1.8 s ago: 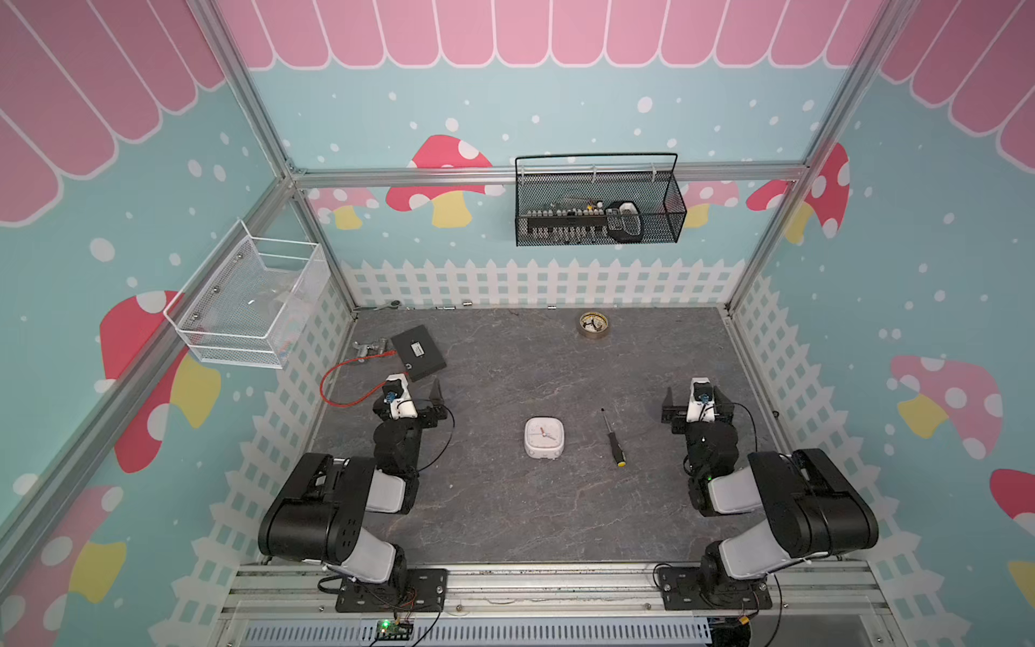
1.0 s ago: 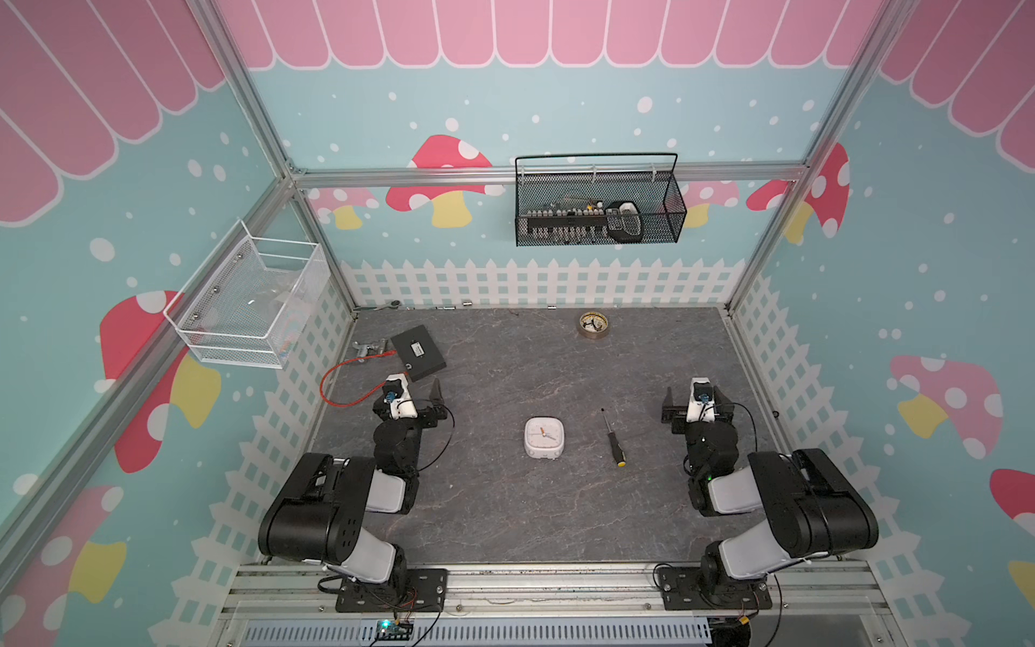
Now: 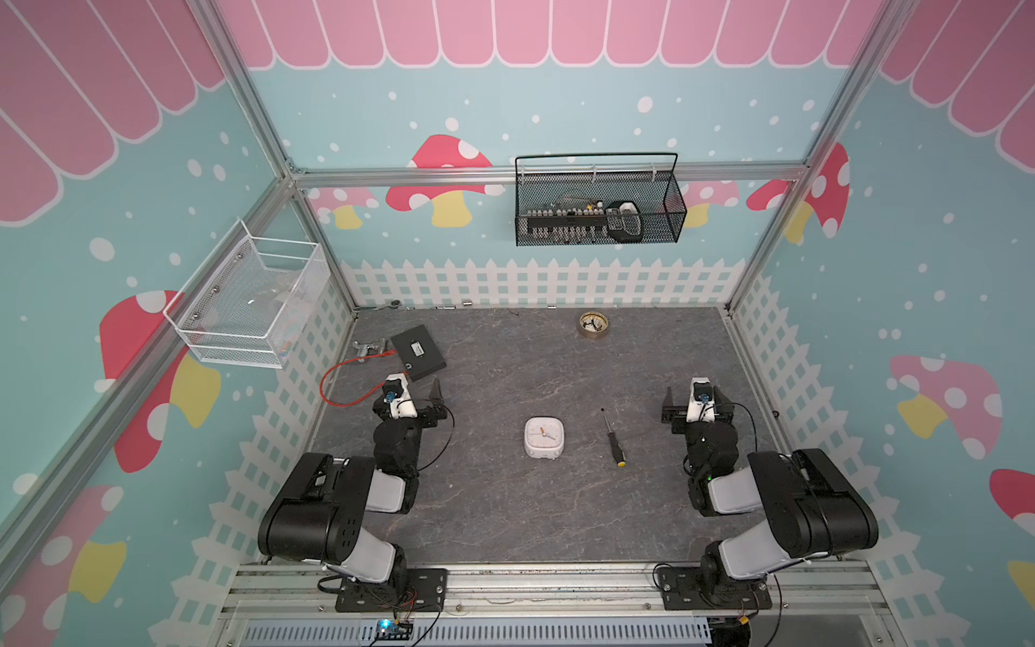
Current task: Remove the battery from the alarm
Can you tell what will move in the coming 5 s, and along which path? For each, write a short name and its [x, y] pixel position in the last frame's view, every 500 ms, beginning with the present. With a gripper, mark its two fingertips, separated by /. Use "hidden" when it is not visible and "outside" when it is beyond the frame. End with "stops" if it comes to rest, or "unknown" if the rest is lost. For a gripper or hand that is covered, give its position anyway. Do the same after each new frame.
robot's left gripper: [397, 385]/[437, 381] [397, 385]/[437, 381] [397, 385]/[437, 381] [397, 385]/[437, 381] [397, 385]/[437, 381] [382, 363]/[419, 355] [453, 358]/[471, 355] [498, 433]/[514, 430] [514, 441]/[530, 437] [521, 444]/[536, 439] [523, 444]/[539, 438]
robot's right gripper: [671, 389]/[714, 390] [671, 390]/[715, 390] [671, 390]/[714, 390] [671, 390]/[714, 390] [671, 390]/[714, 390] [679, 347]/[725, 350] [590, 356]/[623, 353] [565, 431]/[586, 430] [558, 439]/[574, 439] [559, 434]/[568, 434] [560, 430]/[561, 430]

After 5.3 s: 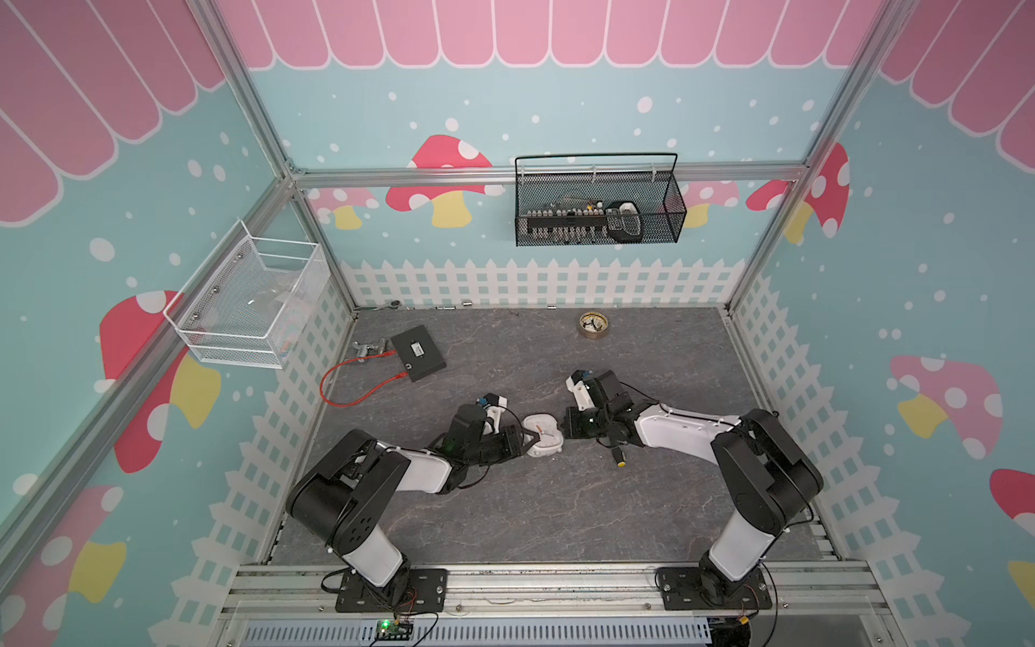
white square alarm clock: [542, 435] [543, 426] [541, 395] [535, 409] [523, 419] [528, 422] [526, 425] [526, 425] [526, 425] [524, 425] [537, 433]
robot's left gripper: [527, 443]/[539, 438] [528, 437]/[538, 432] [531, 382]/[547, 382] [526, 416]/[538, 423] [521, 423]/[529, 432] [535, 428]/[548, 443] [541, 427]/[559, 441] [470, 386]/[471, 386] [491, 399]/[492, 399] [503, 416]/[504, 416] [518, 445]/[519, 445]
robot's right gripper: [558, 427]/[559, 427] [554, 425]/[561, 426] [582, 376]/[607, 376] [642, 374]/[673, 377] [658, 377]/[690, 380] [664, 380]/[697, 382] [660, 380]/[692, 382] [597, 428]/[598, 428] [552, 433]/[553, 433] [546, 431]/[547, 431] [553, 417]/[553, 417]

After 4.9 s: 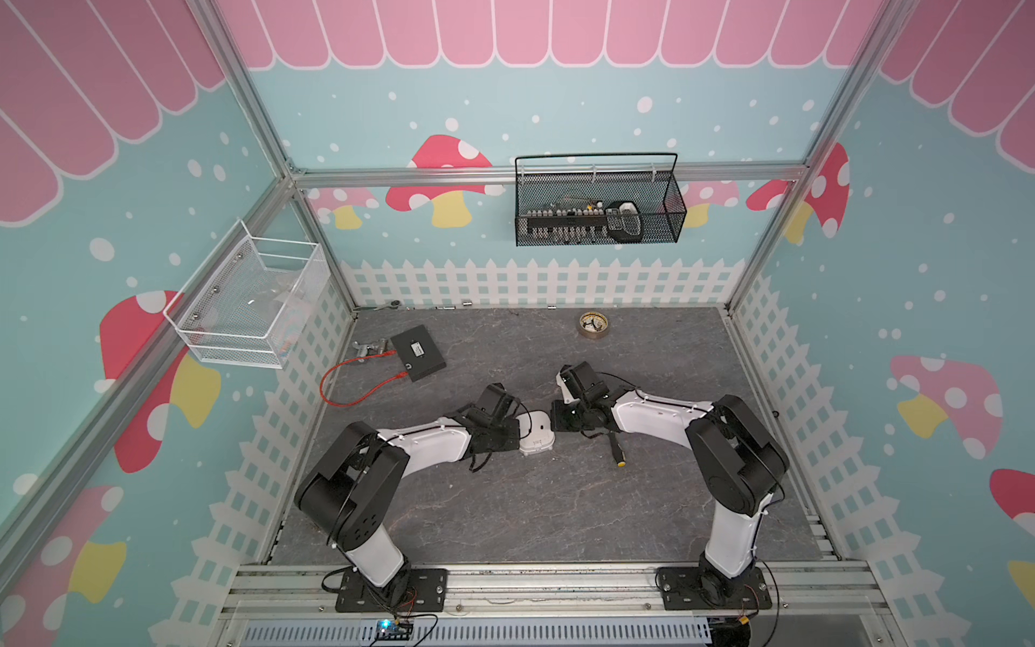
robot's left gripper: [512, 436]/[513, 436] [533, 453]/[534, 453] [522, 403]/[537, 401] [532, 413]/[546, 412] [525, 427]/[540, 426] [521, 443]/[535, 442] [522, 439]/[536, 438] [524, 426]/[538, 425] stops
robot's right gripper: [551, 421]/[552, 421] [548, 406]/[548, 406] [577, 437]/[578, 437] [574, 451]/[574, 451] [565, 440]/[566, 440] [558, 428]/[567, 429] [551, 417]/[562, 418] [551, 423]/[562, 423] [553, 419]/[564, 420] stops

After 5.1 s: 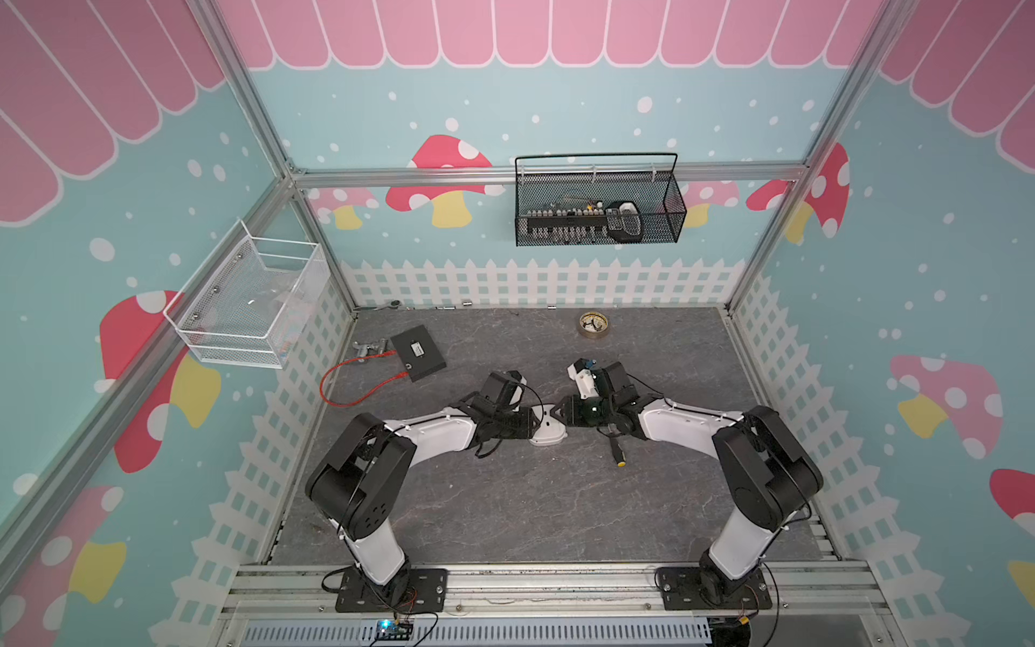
robot's left gripper: [526, 425]/[538, 425] [526, 425]/[538, 425] [526, 425]/[538, 425] [526, 425]/[538, 425] [526, 425]/[539, 425] [525, 424]/[538, 424] [522, 421]/[535, 421] [526, 421]/[539, 421] [525, 422]/[538, 422] [499, 396]/[515, 395] [468, 391]/[485, 389]

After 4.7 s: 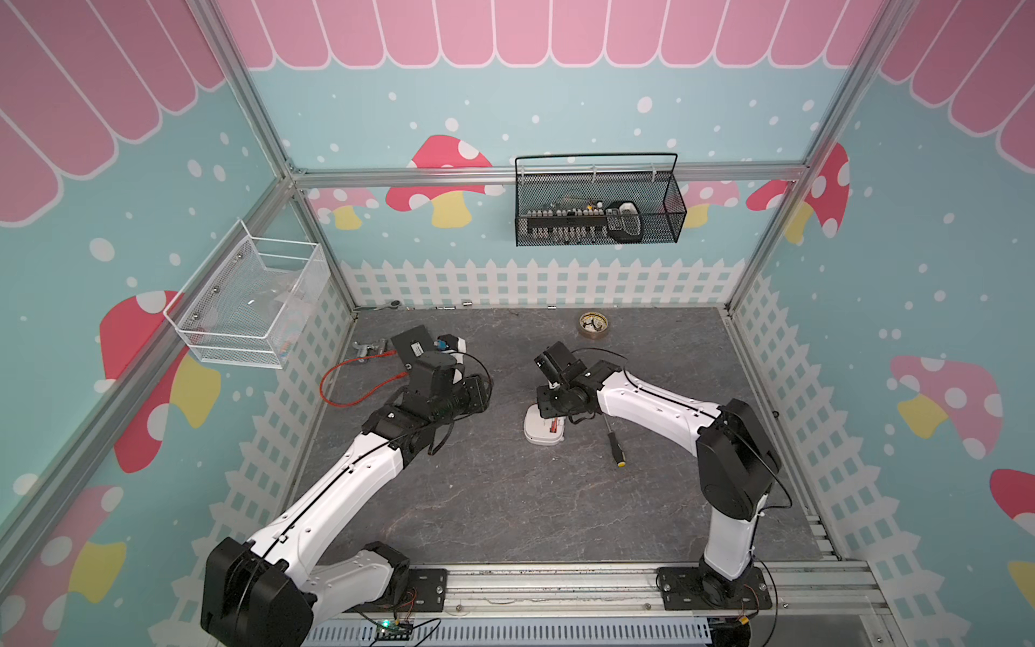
small white battery cover: [547, 419] [547, 419] [547, 419] [548, 418] [553, 417] [583, 416] [622, 419] [635, 421] [637, 421] hidden hidden
robot's right gripper: [543, 406]/[556, 404] [541, 416]/[555, 414] [542, 416]/[554, 414] [546, 415]/[553, 414] [556, 412]/[557, 412] [584, 396]/[585, 396] [633, 408]/[634, 408] [634, 416]/[637, 415] [622, 406]/[638, 405] [599, 441]/[627, 436] [595, 443]/[623, 437]

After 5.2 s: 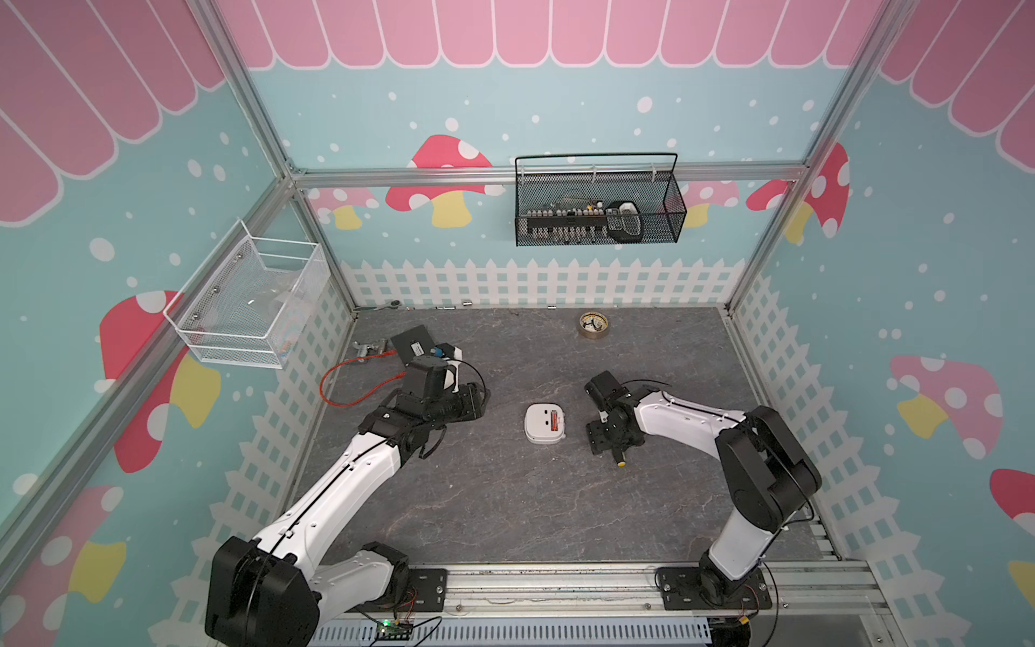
black and yellow screwdriver: [613, 440] [613, 440] [612, 440] [609, 430] [594, 407] [563, 398] [549, 402] [542, 407] [533, 412] [532, 399] [534, 396]
robot's left gripper: [469, 396]/[489, 393] [469, 396]/[489, 393] [470, 397]/[489, 394] [470, 397]/[490, 394] [493, 384]/[516, 381] [534, 370]/[550, 372] [538, 370]/[550, 371] [539, 373]/[540, 373] [513, 380]/[513, 379] [508, 366]/[507, 365] [504, 361]/[504, 361]
robot's right gripper: [595, 445]/[623, 439] [600, 448]/[623, 443] [606, 447]/[618, 444] [609, 445]/[616, 444] [592, 400]/[598, 398] [560, 405]/[565, 402] [548, 412]/[552, 408] [544, 414]/[550, 408] [557, 406]/[571, 392] [546, 390]/[557, 389] [532, 389]/[540, 390]

